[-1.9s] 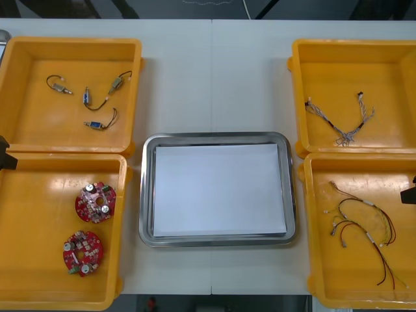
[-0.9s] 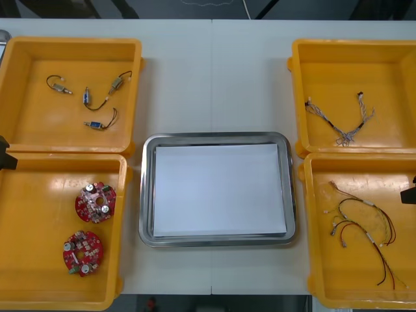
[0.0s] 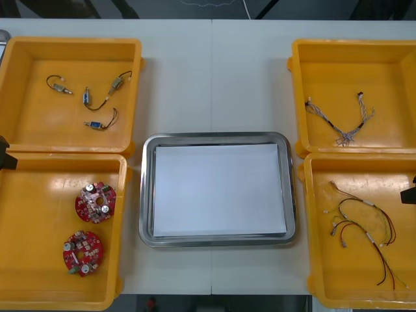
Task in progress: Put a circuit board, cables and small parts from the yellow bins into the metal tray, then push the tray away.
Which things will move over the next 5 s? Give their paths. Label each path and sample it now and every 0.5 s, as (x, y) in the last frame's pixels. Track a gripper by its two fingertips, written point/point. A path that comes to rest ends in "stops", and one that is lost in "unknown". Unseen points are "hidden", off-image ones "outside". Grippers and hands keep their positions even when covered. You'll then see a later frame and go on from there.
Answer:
robot's left gripper: (13, 166)/outside (13, 166)/outside (15, 172)/outside (26, 173)/(1, 174) (40, 200)/(18, 204) (55, 217)/(35, 227) (69, 230)/(50, 239) (72, 237)/(52, 246) (74, 240)/(55, 250) (69, 243)/(65, 245) (71, 245)/(67, 247)
robot's right gripper: (402, 198)/outside (402, 198)/outside (403, 198)/outside (404, 214)/outside (408, 234)/outside (387, 244)/(410, 238) (368, 247)/(388, 241) (363, 249)/(383, 243) (358, 250)/(377, 245) (367, 245)/(370, 244) (373, 249)/(373, 249)

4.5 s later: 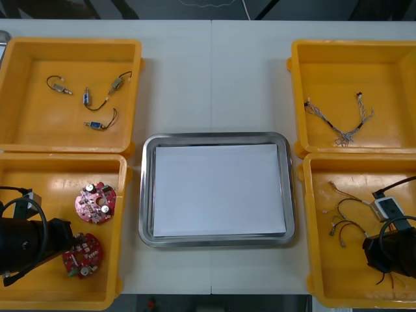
round red circuit board: (83, 255) (86, 257) (73, 237) (78, 222) (84, 219) stops
red, black and yellow cable: (369, 246) (369, 248) (391, 233) (406, 207) (404, 184) (406, 181) (402, 180) stops
robot's left gripper: (69, 243)/(65, 245) (71, 245)/(67, 247) (52, 232)/(48, 234) (59, 197)/(59, 197) (72, 178)/(72, 178) (60, 175)/(41, 183) (53, 179)/(33, 191) (58, 192)/(40, 204) (70, 205)/(52, 216) (77, 207)/(59, 218) (75, 210)/(66, 216)
robot's right gripper: (367, 245)/(370, 244) (373, 249)/(373, 249) (398, 239)/(398, 239) outside (415, 190)/(415, 190) (415, 189)/outside (411, 187)/(412, 186) stops

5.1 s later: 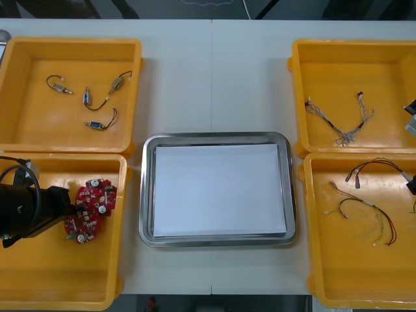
round red circuit board: (83, 222) (73, 226) (74, 226) (119, 211) (159, 204) (175, 201) stops
red, black and yellow cable: (400, 180) (400, 180) (400, 180) (400, 180) (400, 180) (400, 180) (400, 180) (392, 181) (354, 182) (291, 181) (254, 188)
robot's left gripper: (73, 212)/(68, 215) (64, 215)/(58, 219) (60, 211)/(53, 213) (117, 197)/(110, 196) (162, 185)/(156, 184) (177, 189)/(170, 188) (186, 191)/(166, 187) (180, 175)/(157, 175) (120, 128)/(97, 135) (68, 107)/(46, 118) (48, 79)/(32, 94)
robot's right gripper: (410, 187)/(410, 187) (410, 187)/(410, 187) (410, 187)/(410, 187) (409, 187)/(410, 187) (409, 187)/(410, 186) (409, 187)/(410, 186) (409, 187)/(410, 186) (409, 187)/(410, 186) (358, 181)/(359, 181) (291, 178)/(292, 177) (251, 181)/(251, 180)

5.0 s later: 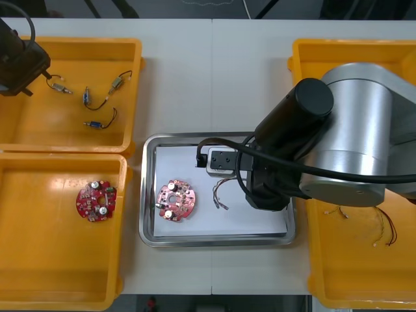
red, black and yellow cable: (254, 188) (245, 202) (240, 210) stops
small solenoid with black lead: (58, 86) (58, 86) (58, 86) hidden (56, 84) (55, 85) (83, 93) (139, 118) (166, 146) (169, 157) (173, 159)
robot's left gripper: (48, 79)/(32, 94) (56, 72)/(43, 87) (66, 81)/(53, 93) (62, 90)/(56, 95) (62, 95)/(57, 98) (56, 85)/(50, 88) (84, 100)/(78, 102) (149, 127)/(143, 128) (172, 151)/(166, 152) (177, 160)/(163, 161) (182, 158)/(161, 159)
robot's right gripper: (251, 181)/(251, 180) (244, 198)/(244, 197) (239, 209)/(238, 202) (242, 213)/(241, 192) (245, 181)/(250, 158) (273, 121)/(285, 99) (314, 93)/(337, 84) (361, 86)/(387, 88) (383, 103)/(406, 113) (380, 112)/(401, 124) (359, 113)/(375, 127)

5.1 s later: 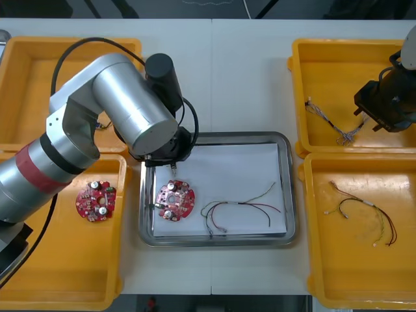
small blue solenoid with black lead: hidden hidden (89, 99) (89, 99) (89, 99) (89, 99) (84, 95) (82, 90) stops
grey twisted wire harness: (359, 122) (359, 122) (359, 122) (361, 122) (376, 98) (365, 79) (330, 85) (290, 110) (252, 142) (237, 159) (238, 163)
robot's left gripper: (180, 155)/(159, 156) (148, 125)/(126, 130) (115, 109)/(94, 112) (101, 96)/(81, 97) (95, 94)/(76, 96) (94, 100)/(76, 102) (89, 103)/(82, 104) (83, 90)/(76, 90) stops
robot's right gripper: (357, 116)/(373, 130) (349, 127)/(363, 140) (350, 134)/(352, 135) (356, 132)/(356, 133) (373, 108)/(374, 108) (366, 86)/(366, 86) (337, 88)/(337, 88) (301, 120)/(302, 120) (253, 146)/(253, 146) (242, 162)/(242, 162) (244, 164)/(246, 157)

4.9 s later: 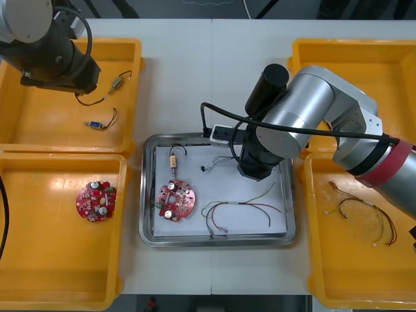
small blue solenoid with black lead: (82, 90) (83, 90) (92, 88) (138, 111) (163, 131) (184, 151) (196, 163) stops
robot's left gripper: (85, 91)/(77, 90) (86, 90)/(79, 89) (96, 88)/(89, 87) (137, 109)/(129, 110) (182, 143)/(175, 142) (196, 159)/(189, 158) (204, 162)/(184, 159) (195, 144)/(173, 143) (139, 117)/(115, 119) (85, 117)/(61, 116) (43, 127)/(17, 127)
robot's right gripper: (247, 162)/(247, 161) (242, 171)/(246, 152) (259, 157)/(266, 136) (284, 114)/(300, 97) (363, 129)/(385, 118) outside outside outside (359, 189)/(381, 181) (287, 191)/(304, 174) (236, 217)/(242, 193)

